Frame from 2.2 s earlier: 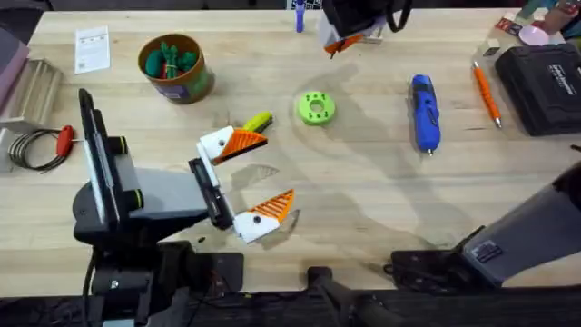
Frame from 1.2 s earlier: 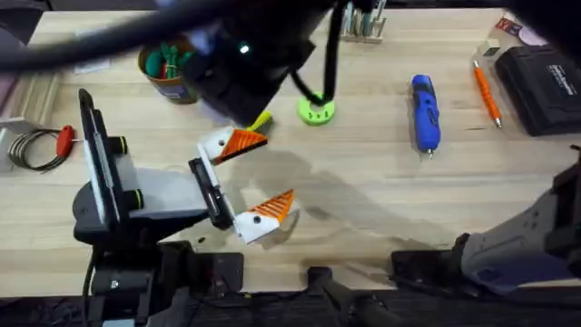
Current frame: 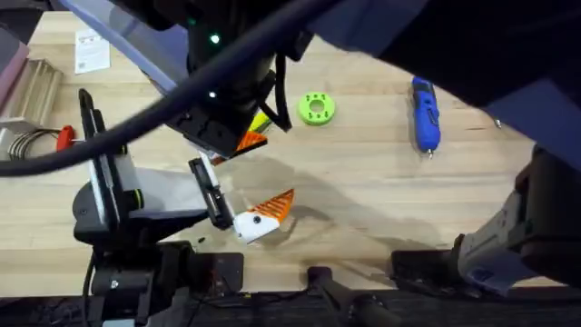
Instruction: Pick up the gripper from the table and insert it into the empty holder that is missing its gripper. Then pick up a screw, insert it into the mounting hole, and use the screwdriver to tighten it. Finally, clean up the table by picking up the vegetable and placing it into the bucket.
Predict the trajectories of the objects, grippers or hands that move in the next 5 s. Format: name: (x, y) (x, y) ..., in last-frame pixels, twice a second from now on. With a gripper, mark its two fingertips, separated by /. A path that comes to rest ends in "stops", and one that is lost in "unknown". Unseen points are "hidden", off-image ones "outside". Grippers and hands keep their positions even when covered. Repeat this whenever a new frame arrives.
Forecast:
robot's right gripper: (216, 135)/(216, 135) (216, 135)/(216, 135) (218, 133)/(218, 133) (218, 134)/(218, 134) (218, 134)/(218, 134) (217, 135)/(217, 135) (223, 139)/(223, 139) (221, 138)/(221, 138) (218, 139)/(218, 139) (212, 147)/(241, 109) (243, 103)/(284, 72)

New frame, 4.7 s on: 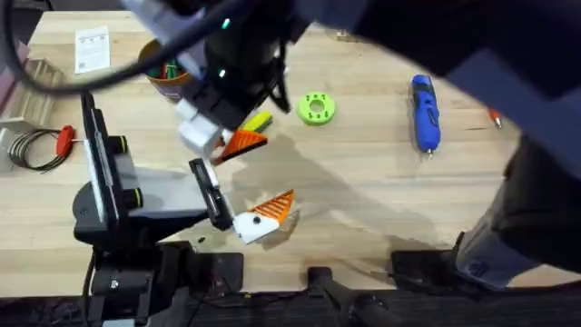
small black screw: (221, 143) (221, 143) (221, 143) (226, 153) (232, 168) (230, 165) stops
blue electric screwdriver: (426, 114) (426, 114) (426, 114) (426, 114) (426, 114) (426, 114) (426, 115) (426, 115) (426, 116) (406, 87) (381, 50)
robot's left gripper: (269, 143)/(294, 190) (269, 143)/(294, 190) (269, 143)/(294, 190) (269, 143)/(294, 190) (281, 166)/(281, 166) (277, 158)/(277, 158) stops
robot's right gripper: (214, 137)/(247, 101) (268, 85)/(314, 56) (302, 82)/(347, 62) (351, 94)/(398, 82) (407, 95)/(454, 98) (433, 74)/(475, 77) (415, 90)/(451, 89) (409, 101)/(436, 100) (424, 102)/(424, 102) (435, 24)/(435, 24) outside

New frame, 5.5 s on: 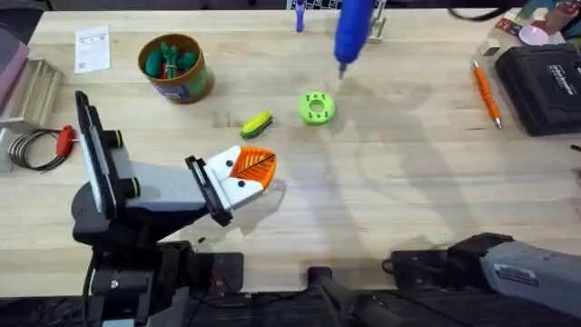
blue electric screwdriver: (356, 14) (295, 23) (257, 41) (225, 61) (198, 77) (194, 80) (190, 84) (188, 87) (187, 88) (187, 90) (192, 74)
robot's right gripper: outside outside outside (175, 31)/(175, 31) (161, 64)/(161, 64) (155, 71)/(155, 71) (156, 72)/(156, 72) (158, 80)/(158, 80) stops

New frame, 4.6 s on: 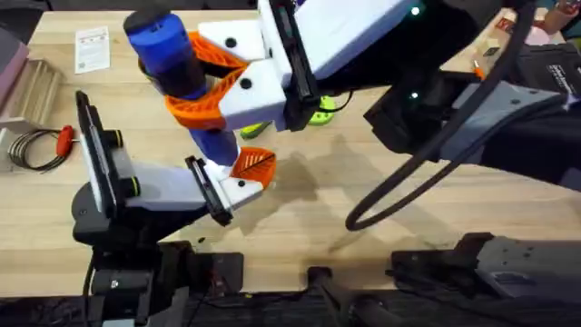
small black screw: hidden hidden (229, 163) (229, 163) (229, 163) (229, 163) (215, 139) (181, 109) hidden hidden hidden
blue electric screwdriver: (187, 91) (193, 70) (199, 49) (301, 60) (404, 77) (396, 97) stops
robot's left gripper: (277, 158)/(277, 158) (277, 157)/(277, 157) (277, 157)/(277, 157) (277, 157)/(277, 157) (277, 157)/(277, 157) (276, 157)/(276, 157) (262, 137)/(291, 179) (236, 120)/(273, 146) (205, 77)/(249, 92) (219, 74)/(261, 94) (243, 116)/(267, 131)
robot's right gripper: (158, 83)/(158, 83) (156, 80)/(156, 80) (159, 8)/(159, 8) outside (380, 70)/(380, 70) (375, 102)/(376, 86) (378, 64)/(404, 27) (420, 26)/(479, 4) (414, 80)/(466, 70) (407, 114)/(455, 109) (403, 116)/(449, 112)

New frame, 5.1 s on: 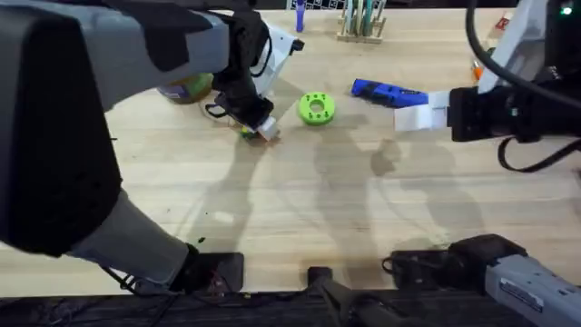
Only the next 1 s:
yellow and green toy corn: (257, 124) (213, 83) (169, 42)
robot's left gripper: (250, 123)/(264, 132) (255, 98)/(255, 98) (165, 19)/(165, 19)

